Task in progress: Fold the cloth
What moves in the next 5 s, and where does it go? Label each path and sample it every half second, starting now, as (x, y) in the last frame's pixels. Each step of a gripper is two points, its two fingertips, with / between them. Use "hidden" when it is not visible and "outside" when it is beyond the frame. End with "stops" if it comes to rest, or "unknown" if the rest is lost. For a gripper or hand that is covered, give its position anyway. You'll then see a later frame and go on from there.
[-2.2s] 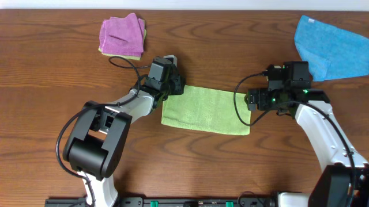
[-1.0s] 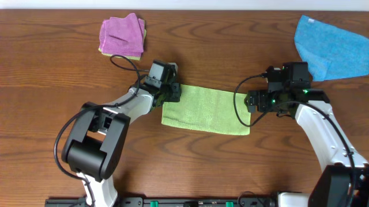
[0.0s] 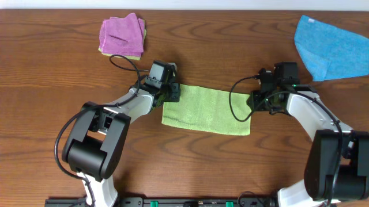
robot's left gripper: (174, 91)/(176, 91) (174, 90)/(176, 90) (174, 90)/(176, 90) (175, 90)/(175, 90) (170, 86)/(171, 86) (165, 98)/(166, 98) (166, 97)/(166, 97) (164, 101)/(165, 101) (159, 99)/(160, 99) (149, 98)/(169, 97) (145, 108)/(170, 107)
robot's right gripper: (248, 102)/(254, 102) (248, 98)/(253, 98) (247, 97)/(251, 97) (248, 98)/(248, 98) (244, 99)/(244, 99) (240, 100)/(240, 100) (241, 95)/(241, 95) (240, 95)/(240, 95) (241, 93)/(241, 93) (226, 95)/(248, 92) (229, 109)/(252, 107)

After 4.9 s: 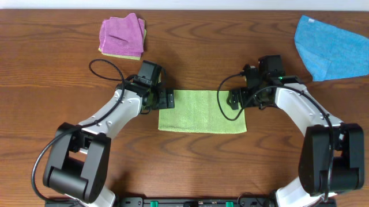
light green cloth: (202, 111) (202, 111) (201, 111) (200, 111) (198, 112) (200, 109) (197, 108) (192, 108) (189, 107) (182, 107) (175, 106)
robot's left gripper: (148, 102)/(172, 101) (167, 108)/(191, 109) (171, 114)/(194, 115) (171, 113)/(188, 114) (170, 112)/(190, 113) (169, 112)/(191, 113) (169, 112)/(191, 113) (169, 112)/(192, 113) (161, 102)/(185, 102) (125, 104)/(154, 104) (91, 138)/(124, 136)
robot's right gripper: (228, 103)/(251, 100) (230, 106)/(253, 104) (231, 108)/(253, 107) (227, 115)/(247, 113) (226, 119)/(231, 119) (230, 115)/(230, 115) (225, 108)/(225, 108) (213, 110)/(213, 110) (210, 103)/(210, 103) (198, 103)/(198, 103) (178, 106)/(178, 106)

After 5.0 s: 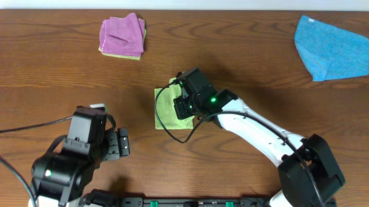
robot's left gripper: (91, 138)/(124, 136) (88, 141)/(122, 138) (88, 139)/(122, 136) (90, 139)/(124, 136) (93, 138)/(126, 135) (93, 139)/(126, 135) (93, 156)/(126, 153) (96, 164)/(128, 162) (97, 162)/(129, 160) stops
robot's right gripper: (178, 106)/(178, 106) (179, 104)/(181, 103) (159, 108)/(185, 101) (164, 112)/(188, 105) (170, 114)/(193, 108) (179, 109)/(193, 106) (182, 111)/(208, 104) (237, 114)/(270, 109) (272, 134)/(306, 142) (273, 134)/(305, 143) (282, 134)/(314, 147)

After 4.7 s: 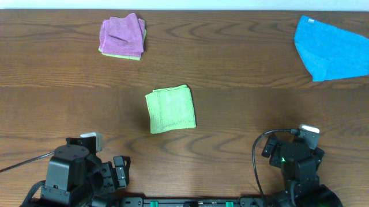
robot's left gripper: (98, 162)/(130, 159) (98, 162)/(130, 159) (98, 162)/(130, 159) (98, 162)/(130, 159) (98, 162)/(130, 159) (99, 162)/(130, 159) (99, 163)/(131, 160) (99, 163)/(131, 160) (99, 163)/(130, 160) (120, 135)/(142, 121) (148, 150)/(160, 127)
robot's right gripper: (273, 134)/(305, 143) (294, 134)/(325, 152) (303, 141)/(332, 162) (298, 146)/(325, 167) (297, 148)/(325, 168) (283, 148)/(310, 164) (280, 141)/(307, 157) (278, 143)/(304, 158) stops

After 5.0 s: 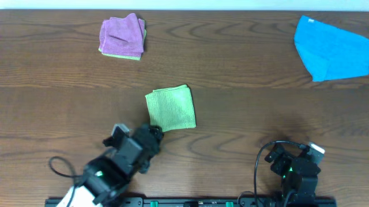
light green cloth: (171, 109) (171, 109) (171, 109) (171, 109) (169, 108) (168, 105) (161, 99) (134, 71) (112, 33) (108, 10) (109, 8)
robot's left gripper: (149, 152)/(161, 128) (166, 141)/(171, 118) (172, 140)/(178, 117) (172, 135)/(177, 113) (166, 126)/(170, 104) (161, 118)/(162, 117) (164, 104)/(164, 103) (130, 78)/(129, 78) (97, 17)/(97, 16) outside outside

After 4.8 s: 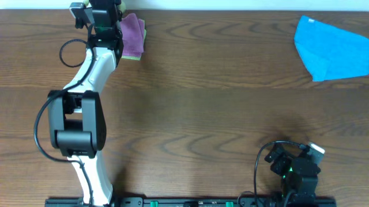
light green cloth: (104, 6) (115, 12) (122, 19) (125, 29) (122, 33) (122, 33) (121, 34) stops
robot's left gripper: outside outside (120, 6)/(120, 5) (116, 32)/(116, 31) (116, 36)/(115, 11) (118, 36)/(122, 11) (116, 23)/outside (117, 27)/(125, 6) (116, 24)/(123, 2) (88, 29)/(106, 4) (64, 69)/(94, 53)

